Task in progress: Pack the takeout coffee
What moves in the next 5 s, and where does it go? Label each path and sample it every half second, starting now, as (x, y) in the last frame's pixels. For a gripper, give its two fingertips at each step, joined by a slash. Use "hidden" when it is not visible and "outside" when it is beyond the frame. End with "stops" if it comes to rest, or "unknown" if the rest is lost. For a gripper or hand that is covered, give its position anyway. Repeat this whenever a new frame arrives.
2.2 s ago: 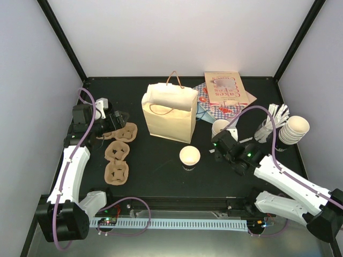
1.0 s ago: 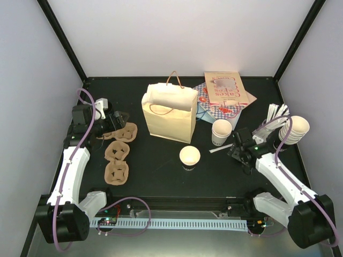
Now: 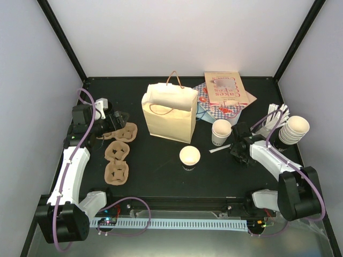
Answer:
black plastic lid: (241, 154) (241, 154) (241, 154) (241, 154) (241, 153) (238, 145) (228, 137) (212, 140) (200, 147) (190, 153) (190, 153)
robot's left gripper: (114, 119)/(128, 115) (114, 119)/(128, 115) (114, 119)/(128, 115) (114, 119)/(128, 115) (114, 119)/(128, 115) (114, 119)/(128, 115) (122, 121)/(137, 119) (136, 130)/(151, 131) (155, 147)/(167, 146) (161, 149)/(171, 148) (163, 150)/(172, 148)
robot's right gripper: (234, 151)/(250, 159) (236, 150)/(251, 158) (237, 149)/(251, 156) (237, 148)/(250, 156) (237, 147)/(250, 155) (232, 143)/(246, 149) (224, 133)/(239, 137) (204, 141)/(219, 140) (189, 152)/(203, 147) (185, 153)/(199, 147) (186, 154)/(199, 148)

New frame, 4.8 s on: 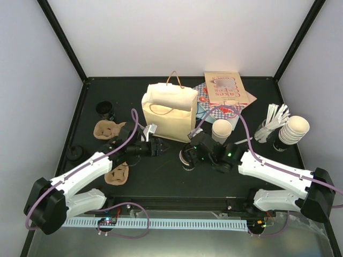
robot's left gripper: (163, 149)/(171, 148) (165, 151)/(173, 150) (166, 153)/(175, 151) (168, 154)/(175, 152) (169, 155)/(176, 153) stops
robot's right gripper: (185, 154)/(199, 148) (185, 154)/(199, 148) (184, 156)/(198, 150) (183, 156)/(195, 149) (180, 155)/(193, 148) (178, 156)/(191, 149) stops

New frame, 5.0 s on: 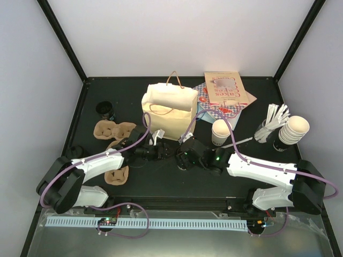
black paper coffee cup: (184, 158) (183, 158) (183, 158) (181, 159) (175, 165) (173, 168) stops
black plastic lid: (184, 155) (184, 155) (183, 155) (181, 156) (175, 162) (172, 165) stops
robot's left gripper: (171, 155)/(176, 154) (171, 156)/(175, 154) (169, 155)/(174, 154) (168, 156)/(174, 154) (162, 145)/(169, 144) (161, 154)/(167, 153) (157, 159)/(164, 158) (153, 168)/(159, 166) (155, 177)/(160, 174) (158, 173)/(162, 169) (158, 172)/(162, 170)
robot's right gripper: (177, 157)/(190, 150) (177, 158)/(189, 150) (176, 158)/(188, 150) (175, 158)/(187, 150) (169, 167)/(178, 156) (167, 170)/(176, 158) stops

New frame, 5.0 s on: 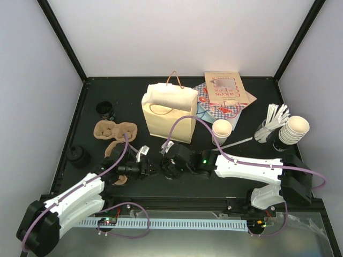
robot's left gripper: (158, 172)/(162, 169) (157, 172)/(161, 170) (152, 163)/(157, 161) (153, 156)/(158, 154) (156, 157)/(161, 155) (157, 159)/(162, 158) (159, 158)/(163, 157) (156, 159)/(163, 156) (157, 163)/(165, 160) stops
robot's right gripper: (164, 169)/(174, 158) (164, 170)/(174, 159) (163, 169)/(174, 158) (163, 169)/(174, 158) (163, 171)/(172, 159) (162, 171)/(171, 159) (163, 170)/(172, 158) (163, 171)/(172, 159) (163, 171)/(172, 159) (163, 174)/(174, 159) (169, 177)/(181, 160)

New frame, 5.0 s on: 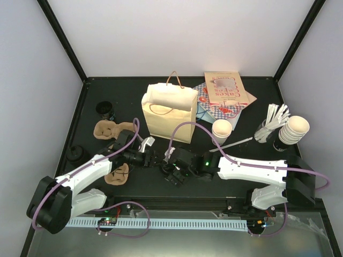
robot's left gripper: (158, 164)/(166, 163) (158, 164)/(166, 162) (158, 163)/(166, 162) (158, 163)/(166, 162) (158, 163)/(166, 162) (158, 163)/(167, 162) (159, 163)/(167, 162) (159, 163)/(167, 162) (159, 163)/(167, 162) (160, 156)/(170, 155) (143, 145)/(155, 143)
robot's right gripper: (169, 177)/(182, 160) (172, 176)/(185, 161) (172, 176)/(184, 160) (169, 174)/(180, 160) (168, 174)/(179, 160) (169, 173)/(179, 160) (170, 173)/(179, 160) (169, 174)/(179, 162) (169, 174)/(180, 159) (167, 171)/(179, 156) (168, 168)/(182, 153)

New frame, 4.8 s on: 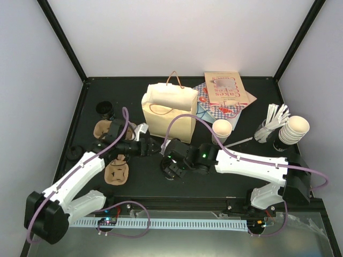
black plastic lid: (170, 165) (170, 165) (170, 165) (170, 165) (170, 165) (170, 165) (170, 165) (170, 165) (170, 165) (170, 165) (173, 159)
robot's left gripper: (152, 150)/(163, 148) (133, 142)/(147, 139) (131, 141)/(146, 140) (132, 142)/(146, 141) (132, 142)/(146, 141) (133, 142)/(147, 141) (134, 143)/(148, 141) (134, 143)/(148, 141) (134, 143)/(148, 142) (134, 143)/(148, 142) (130, 139)/(145, 139)

